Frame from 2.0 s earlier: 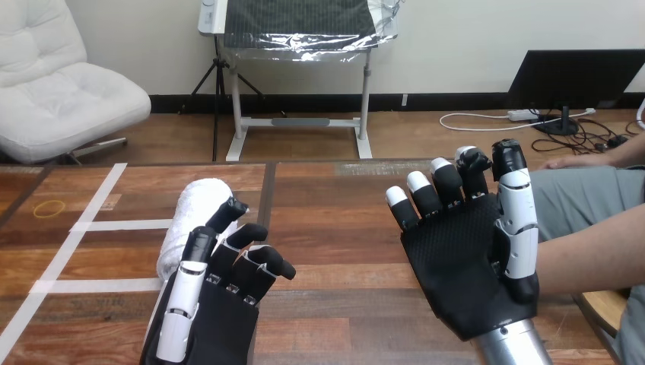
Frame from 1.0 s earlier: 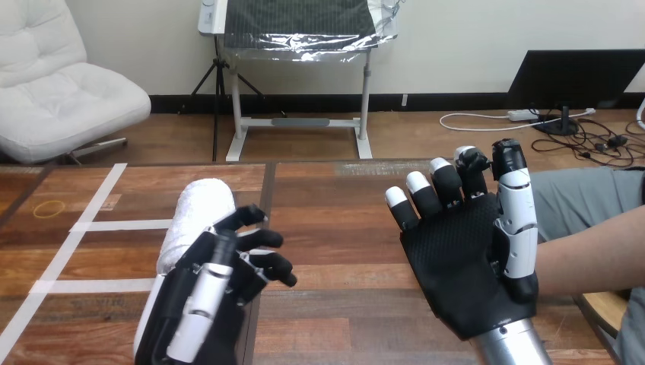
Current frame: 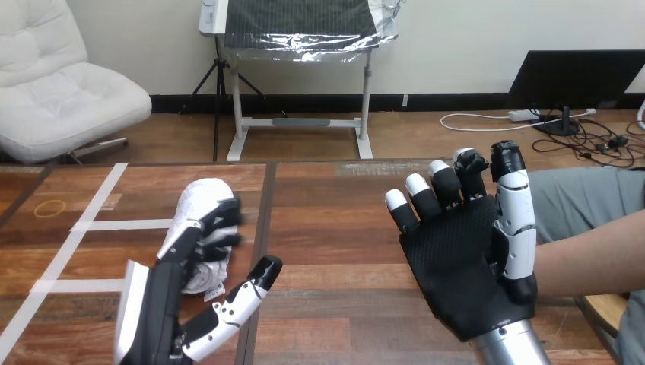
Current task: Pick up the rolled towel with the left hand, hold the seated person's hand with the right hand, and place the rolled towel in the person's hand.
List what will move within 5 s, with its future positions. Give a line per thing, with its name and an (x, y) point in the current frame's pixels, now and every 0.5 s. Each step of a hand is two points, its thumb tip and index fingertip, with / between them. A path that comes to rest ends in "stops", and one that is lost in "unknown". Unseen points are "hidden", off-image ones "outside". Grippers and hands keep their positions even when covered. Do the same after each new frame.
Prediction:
left robot hand: (275, 261)/(237, 205) (265, 230)/(197, 158) (260, 188)/(176, 109) (258, 164)/(170, 86) (258, 172)/(178, 101) (264, 183)/(191, 122) (273, 193)/(208, 143) (275, 205)/(212, 163) (270, 224)/(208, 178) (254, 229)/(193, 178) (238, 234)/(178, 177)

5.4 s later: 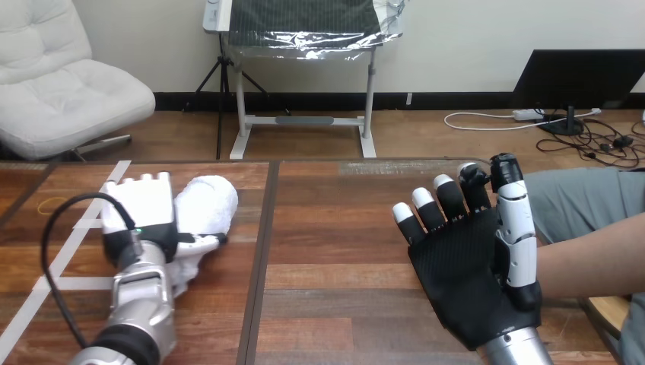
rolled white towel: (190, 232) (180, 227) (179, 227) (177, 227) (176, 227) (181, 227) (186, 228) (199, 232) (202, 238) (199, 242) (198, 243)
left robot hand: (226, 238)/(166, 176) (205, 240)/(144, 176) (194, 256)/(136, 190) (185, 266)/(129, 203) (184, 269)/(132, 208) (192, 270)/(145, 207) (200, 271)/(159, 205) (218, 261)/(189, 200) (218, 252)/(200, 206) (217, 254)/(206, 214) (217, 254)/(207, 216)
right robot hand: (504, 157)/(480, 175) (506, 157)/(482, 176) (508, 156)/(482, 176) (518, 152)/(488, 171) (530, 147)/(498, 165) (531, 149)/(500, 167) stops

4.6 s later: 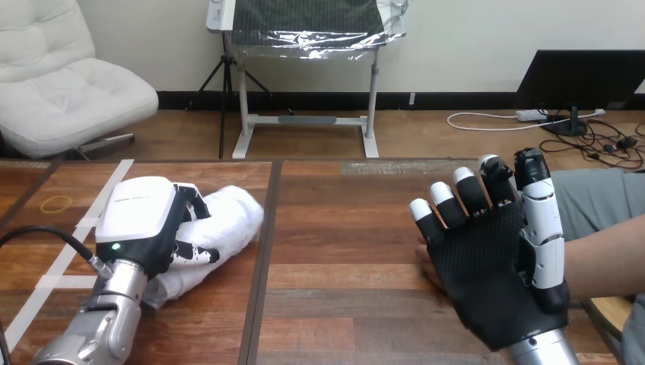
rolled white towel: (199, 243) (198, 243) (198, 243) (198, 243) (193, 238) (189, 233) (185, 229) stops
left robot hand: (218, 255)/(208, 216) (217, 254)/(207, 216) (217, 254)/(207, 216) (217, 254)/(207, 216) (213, 258)/(195, 210) (209, 262)/(183, 204) (207, 266)/(172, 201) (207, 270)/(163, 201) (208, 271)/(159, 200) (201, 271)/(160, 202) (189, 274)/(162, 206)
right robot hand: (529, 152)/(503, 169) (528, 152)/(502, 169) (528, 153)/(502, 170) (529, 153)/(502, 170) (531, 154)/(503, 170) (533, 155)/(504, 170) (533, 156)/(504, 171) (530, 157)/(503, 172) (530, 158)/(503, 172) (535, 160)/(508, 174) (544, 163)/(516, 176)

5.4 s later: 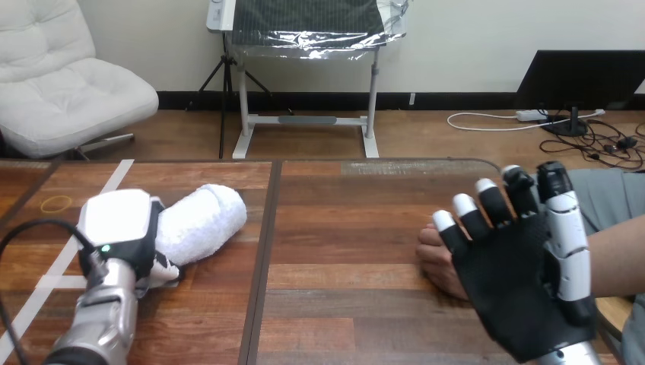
rolled white towel: (182, 232) (186, 233) (188, 234) (190, 234) (205, 235) (235, 233) (257, 235) (278, 246) (301, 258) (320, 250) (330, 214)
left robot hand: (180, 275)/(163, 210) (183, 274)/(169, 208) (183, 274)/(174, 207) (186, 275)/(175, 208) (199, 273)/(187, 209) (235, 275)/(217, 214) (261, 280)/(238, 220) (284, 292)/(257, 231) (308, 306)/(278, 242) (329, 302)/(295, 235) (344, 269)/(300, 201)
right robot hand: (551, 165)/(523, 178) (566, 168)/(538, 182) (560, 194)/(532, 204) (544, 226)/(517, 237) (537, 230)/(510, 240) (539, 228)/(511, 238) (536, 231)/(509, 241) (532, 234)/(505, 244) (530, 235)/(502, 245) (531, 233)/(500, 244) (524, 213)/(491, 214)

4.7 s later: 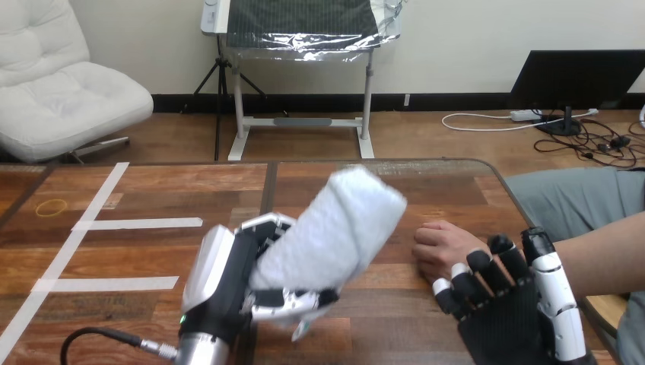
rolled white towel: (326, 241) (332, 196) (333, 182) (332, 177) (326, 174) (326, 175) stops
left robot hand: (337, 294)/(300, 227) (348, 252)/(300, 184) (351, 240)/(299, 171) (351, 235)/(298, 165) (346, 232)/(292, 162) (346, 233)/(292, 162) (346, 236)/(293, 165) stops
right robot hand: (533, 232)/(500, 243) (517, 200)/(485, 195) (491, 202)/(476, 169) (462, 213)/(469, 147) (453, 243)/(461, 160) (468, 273)/(459, 175) (501, 290)/(484, 193) (531, 311)/(505, 219) (543, 324)/(516, 234) (552, 332)/(524, 243) (552, 327)/(529, 241)

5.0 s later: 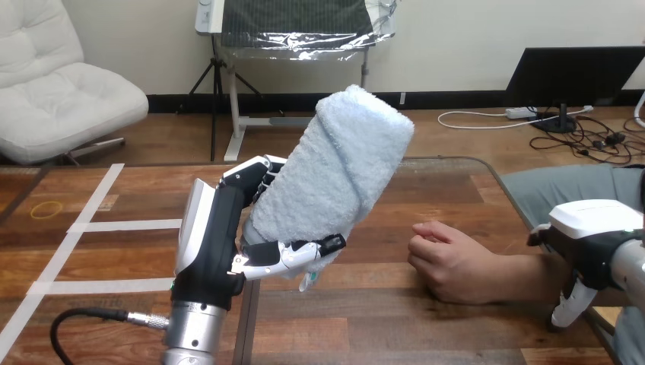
rolled white towel: (326, 180) (324, 180) (321, 180) (319, 182) (313, 190) (310, 196) (309, 201) (305, 209) (302, 217) stops
left robot hand: (344, 240)/(293, 166) (342, 240)/(291, 166) (337, 240)/(288, 165) (334, 243)/(286, 166) (329, 249)/(283, 174) (325, 254)/(281, 179) (323, 257)/(280, 182) (319, 263)/(277, 190) (316, 269)/(276, 198) stops
right robot hand: (552, 327)/(529, 241) (562, 326)/(542, 245) (562, 324)/(549, 248) (564, 323)/(554, 250) (566, 322)/(554, 249) (564, 320)/(551, 248) (560, 318)/(548, 247) (554, 317)/(542, 243) (549, 315)/(538, 239) (546, 311)/(538, 235) (542, 304)/(540, 230)
person's left hand: (415, 227)/(412, 248) (415, 226)/(412, 248) (416, 226)/(413, 247) (417, 226)/(414, 247) (417, 226)/(414, 246) (416, 226)/(413, 245) (415, 226)/(412, 244) (413, 224)/(409, 242) (410, 220)/(405, 238) (406, 215)/(398, 235) (403, 208)/(391, 231)

